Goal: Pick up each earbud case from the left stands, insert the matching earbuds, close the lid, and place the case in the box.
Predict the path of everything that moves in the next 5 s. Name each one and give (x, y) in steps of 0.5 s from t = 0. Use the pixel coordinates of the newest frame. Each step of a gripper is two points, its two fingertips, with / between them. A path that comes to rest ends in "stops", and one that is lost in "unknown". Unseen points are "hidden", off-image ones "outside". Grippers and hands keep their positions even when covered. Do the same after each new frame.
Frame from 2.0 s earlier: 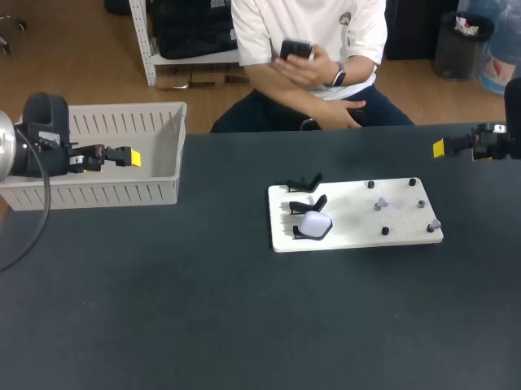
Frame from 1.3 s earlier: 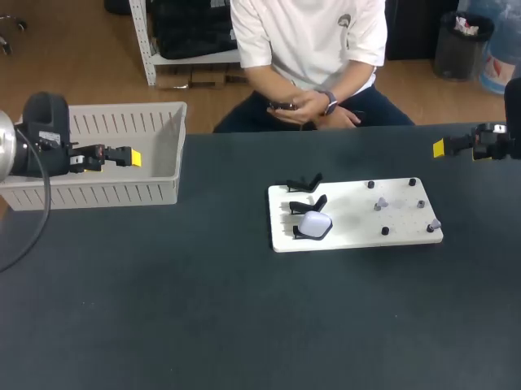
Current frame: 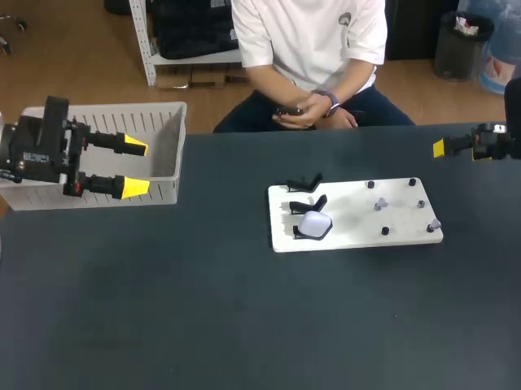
lavender earbud case: (314, 224) (314, 224) (314, 224) (314, 224) (314, 224) (314, 224) (314, 224) (314, 224) (314, 221) (324, 200) (333, 179)
robot's left gripper: (148, 152)/(148, 186) (202, 180)/(208, 216) (251, 198)/(259, 234) (282, 204)/(291, 240) (298, 209)/(307, 242) (305, 211)/(311, 235) (311, 217)/(316, 236) (314, 220)/(317, 233) (315, 222)/(317, 230) (314, 203)/(316, 212) (326, 174)/(328, 184)
robot's right gripper: (438, 152)/(474, 155) (438, 152)/(474, 155) (438, 152)/(474, 155) (438, 152)/(474, 155) (438, 152)/(474, 155) (438, 152)/(474, 155) (438, 152)/(474, 155) (438, 152)/(474, 155) (438, 152)/(474, 155) (438, 152)/(474, 155) (397, 164)/(433, 162)

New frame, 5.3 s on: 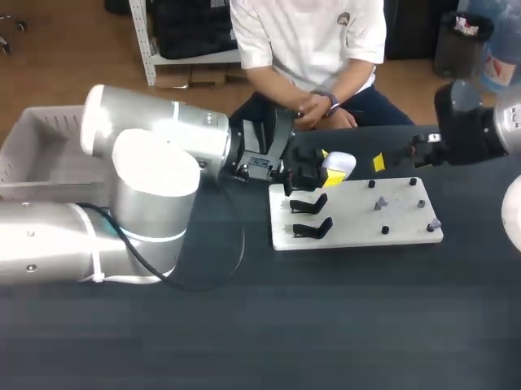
lavender earbud case: (339, 166) (347, 157) (348, 155) (335, 149) (335, 148) (343, 150) stops
robot's left gripper: (339, 166)/(341, 176) (349, 154)/(351, 164) (351, 158)/(352, 168) (339, 150)/(340, 160) (337, 149)/(339, 158) (348, 151)/(350, 160) stops
robot's right gripper: (379, 166)/(415, 164) (366, 165)/(401, 160) (365, 159)/(399, 154) (388, 166)/(424, 156) (415, 198)/(455, 187) (423, 213)/(467, 197) (423, 235)/(469, 216) (422, 234)/(462, 219) (430, 231)/(448, 224) (432, 233)/(448, 227) (435, 230)/(443, 227)

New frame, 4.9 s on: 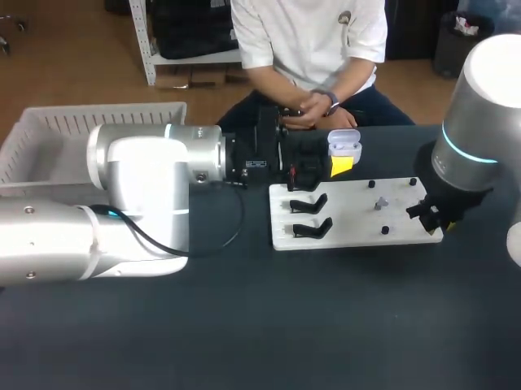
lavender earbud: hidden hidden (457, 208) (449, 197) (433, 184) (417, 177) (401, 156) (377, 137) (354, 137) (350, 140) (350, 140)
robot's right gripper: (432, 231)/(446, 226) (436, 228)/(444, 225) (446, 215)/(454, 212) (440, 196)/(450, 192) (435, 188)/(445, 185) (409, 179)/(420, 180) (399, 165)/(409, 168) (371, 132)/(382, 134) (354, 136)/(364, 137) (349, 139)/(359, 141) (349, 142)/(359, 143)

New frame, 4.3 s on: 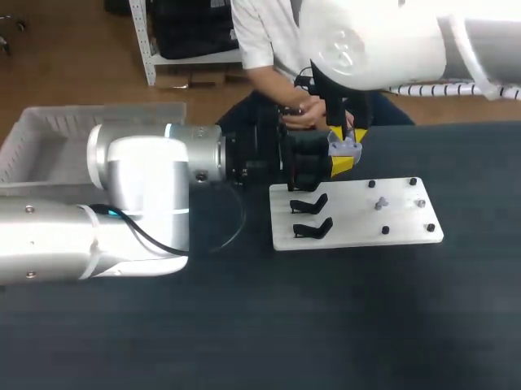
robot's right gripper: (350, 139)/(360, 140) (349, 140)/(359, 142) (350, 141)/(359, 142) (352, 142)/(361, 144) (352, 144)/(362, 145) (351, 148)/(361, 149) (327, 135)/(372, 140) (339, 163)/(402, 172) (351, 166)/(412, 180) (366, 169)/(425, 188) (386, 199)/(438, 218)

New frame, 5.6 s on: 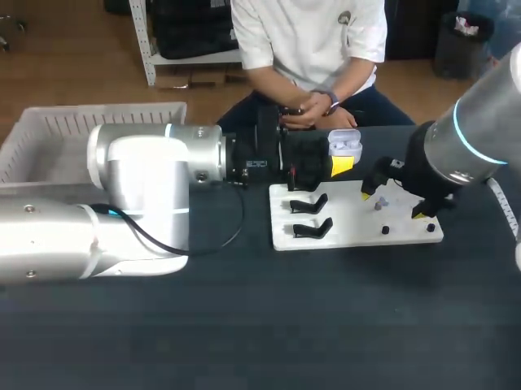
lavender earbud: (382, 202) (382, 202) (382, 202) (382, 202) (382, 202) (382, 203) (382, 203) (385, 202) (400, 197) (404, 185) (380, 162)
robot's right gripper: (369, 199)/(414, 215) (368, 199)/(398, 210) (368, 201)/(393, 210) (371, 203)/(391, 210) (376, 204)/(393, 211) (378, 206)/(390, 211) (380, 209)/(387, 211) (381, 203)/(388, 205) (401, 198)/(409, 200) (412, 188)/(420, 188) (384, 141)/(393, 139)

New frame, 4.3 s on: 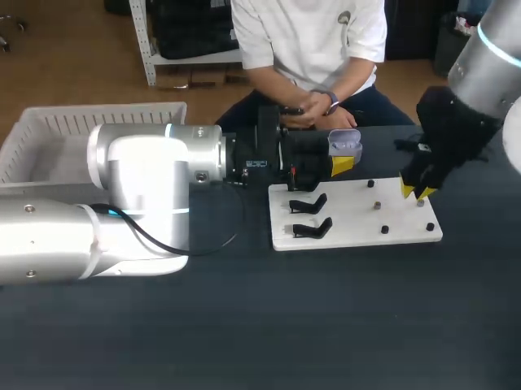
lavender earbud: (414, 194) (390, 171) (366, 148) (353, 141) (346, 145) (344, 145) (344, 145) (343, 146) stops
robot's right gripper: (408, 195)/(417, 196) (398, 156)/(407, 154) (360, 135)/(369, 132) (344, 142)/(352, 139) (342, 144)/(350, 141) (342, 143)/(350, 140) (342, 144)/(350, 141) (342, 144)/(349, 142) (341, 147)/(348, 144) stops

